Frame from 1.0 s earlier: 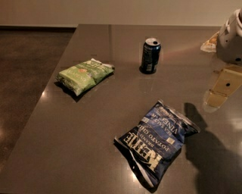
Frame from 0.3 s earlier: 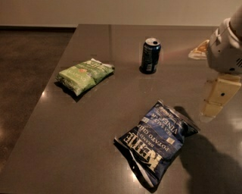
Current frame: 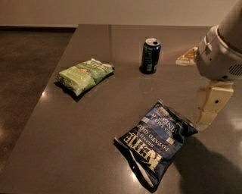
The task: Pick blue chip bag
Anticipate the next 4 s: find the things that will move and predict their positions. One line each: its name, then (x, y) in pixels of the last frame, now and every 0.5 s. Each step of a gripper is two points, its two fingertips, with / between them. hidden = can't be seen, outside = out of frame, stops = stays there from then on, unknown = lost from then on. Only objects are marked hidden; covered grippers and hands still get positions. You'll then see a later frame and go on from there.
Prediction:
blue chip bag: (156, 141) (156, 141) (156, 141) (155, 141) (154, 142) (149, 138) (146, 130) (149, 120) (150, 103)
robot gripper: (177, 63)/(200, 128) (160, 76)/(195, 139) (153, 87)/(195, 144) (151, 97)/(199, 147) (151, 105)/(194, 147) (156, 111)/(182, 138) (163, 109)/(171, 116) (164, 94)/(171, 100) (168, 77)/(173, 84)

